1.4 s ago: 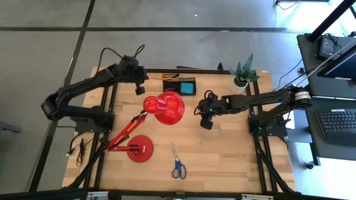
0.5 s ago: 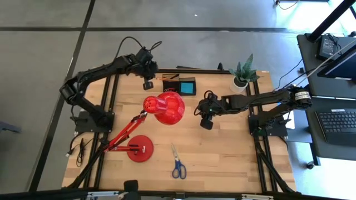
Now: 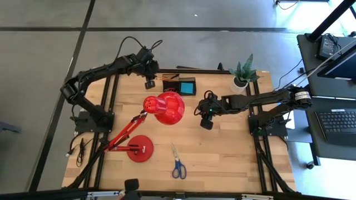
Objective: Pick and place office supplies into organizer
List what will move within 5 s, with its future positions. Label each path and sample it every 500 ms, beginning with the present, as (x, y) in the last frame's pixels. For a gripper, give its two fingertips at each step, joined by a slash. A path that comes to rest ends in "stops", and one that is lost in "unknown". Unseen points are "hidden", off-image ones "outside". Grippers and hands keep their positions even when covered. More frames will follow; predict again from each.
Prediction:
blue-handled scissors: (177, 164) (177, 164) (177, 164) (177, 164) (177, 164) (177, 164) (177, 164) (177, 164) (178, 163) (180, 159) (184, 147)
robot's left gripper: (156, 74)/(157, 76) (161, 79)/(161, 83) (167, 113)/(165, 116) (171, 133)/(168, 136) (174, 147)/(170, 150) (177, 153)/(173, 156) (179, 153)/(175, 157) (179, 155)/(175, 158) (176, 153)/(173, 155) (176, 151)/(174, 153) (179, 139)/(178, 141)

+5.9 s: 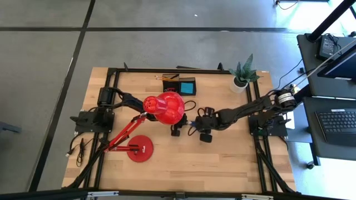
blue-handled scissors: (193, 123) (193, 123) (193, 123) (193, 122) (193, 122) (193, 123) (192, 121) (192, 117) (191, 113) stops
robot's left gripper: (187, 120)/(187, 122) (187, 120)/(187, 122) (187, 120)/(187, 122) (187, 120)/(187, 122) (187, 120)/(187, 122) (187, 121)/(187, 123) (187, 119)/(187, 122) (186, 118)/(185, 122) (185, 112)/(185, 116) (189, 109)/(189, 113) (189, 111)/(189, 115)
robot's right gripper: (200, 128)/(201, 123) (201, 126)/(202, 122) (201, 129)/(202, 123) (199, 129)/(200, 123) (201, 129)/(202, 123) (203, 128)/(203, 126) (202, 128)/(203, 125) (203, 120)/(204, 117) (202, 110)/(201, 108) (200, 111)/(199, 109) (197, 111)/(196, 109)

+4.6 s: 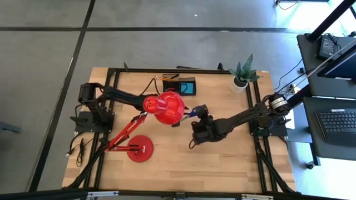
blue-handled scissors: (190, 115) (190, 114) (189, 113) (188, 113) (188, 108) (189, 101) (190, 95) (182, 85) (175, 76) (168, 67) (173, 67)
robot's left gripper: (189, 109)/(189, 113) (189, 109)/(190, 114) (191, 107)/(192, 112) (191, 109)/(191, 113) (191, 110)/(191, 111) (191, 108)/(191, 109) (190, 96)/(190, 96) (167, 76)/(167, 77) (166, 67)/(167, 68) (168, 65)/(168, 65) (173, 63)/(174, 64)
robot's right gripper: (200, 111)/(199, 109) (197, 111)/(196, 109) (196, 111)/(195, 109) (193, 112)/(192, 110) (193, 113)/(192, 110) (195, 115)/(194, 109) (202, 116)/(204, 108) (207, 115)/(209, 108) (203, 115)/(206, 108) (201, 115)/(204, 108) (201, 113)/(204, 105)

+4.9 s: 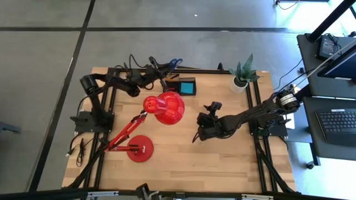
blue-handled scissors: (172, 67) (174, 69) (175, 71) (175, 71) (174, 72) stops
robot's left gripper: (171, 63)/(172, 64) (175, 65)/(176, 66) (176, 69)/(176, 69) (176, 70)/(176, 71) (175, 69)/(176, 71) (175, 67)/(177, 71) (168, 70)/(169, 74) (153, 82)/(154, 86) (143, 82)/(144, 85) (133, 80)/(135, 82) (134, 86)/(135, 88)
robot's right gripper: (201, 113)/(204, 105) (201, 113)/(204, 106) (201, 113)/(204, 106) (201, 113)/(204, 106) (201, 113)/(204, 106) (201, 113)/(205, 106) (201, 113)/(205, 105) (208, 107)/(213, 100) (215, 105)/(220, 98) (221, 104)/(226, 97) (223, 103)/(228, 97)

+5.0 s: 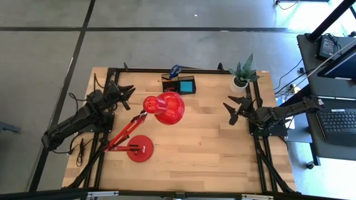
robot's right gripper: (223, 103)/(228, 97) (224, 104)/(228, 98) (225, 101)/(230, 94) (223, 110)/(225, 101) (224, 106)/(226, 97) (226, 97)/(230, 89) stops

